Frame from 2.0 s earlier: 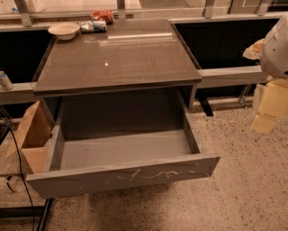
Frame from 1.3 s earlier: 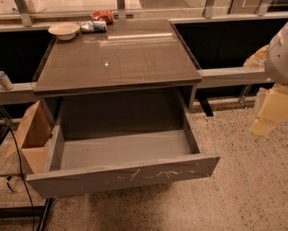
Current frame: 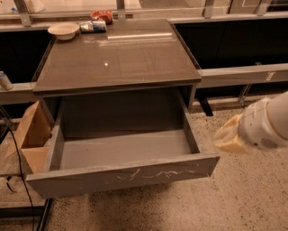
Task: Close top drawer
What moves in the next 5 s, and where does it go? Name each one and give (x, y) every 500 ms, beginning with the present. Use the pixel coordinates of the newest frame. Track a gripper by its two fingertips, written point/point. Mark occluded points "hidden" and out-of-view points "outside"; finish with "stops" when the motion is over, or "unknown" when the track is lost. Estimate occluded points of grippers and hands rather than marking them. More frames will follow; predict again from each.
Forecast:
gray scratched drawer: (123, 140) (123, 140) (123, 140) (123, 140) (123, 140) (123, 140) (123, 140) (123, 140) (123, 140) (123, 137) (123, 133)
robot gripper with yellow fingers: (214, 139)/(215, 145) (207, 149)/(208, 155) (203, 162)/(204, 167) (201, 181)/(201, 188) (196, 197)/(195, 205) (193, 194)/(192, 203) (192, 193)/(190, 201) (187, 189)/(186, 197) (179, 182)/(178, 189) (173, 174)/(172, 181) (167, 167)/(166, 172)

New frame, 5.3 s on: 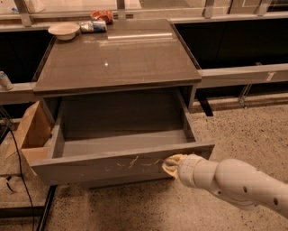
gray scratched drawer: (122, 131) (122, 121) (121, 111) (121, 111) (121, 111) (121, 108) (121, 104) (120, 102) stops
robot gripper with yellow fingers: (164, 162)/(162, 167) (158, 150)/(157, 155) (153, 139)/(152, 143) (152, 137)/(151, 142) (151, 135)/(150, 140) (150, 132)/(149, 136) (150, 127)/(149, 132) (150, 122)/(149, 127) (149, 120)/(148, 125) (150, 121)/(149, 125) (151, 123)/(150, 128)

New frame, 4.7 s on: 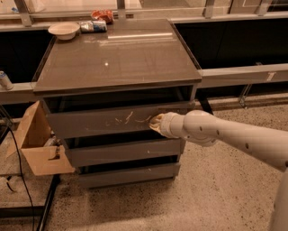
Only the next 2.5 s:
robot gripper with yellow fingers: (150, 121)/(149, 125) (151, 125)/(151, 130) (152, 132)/(151, 137) (152, 132)/(151, 136) (157, 122)/(151, 147) (162, 113)/(150, 157)

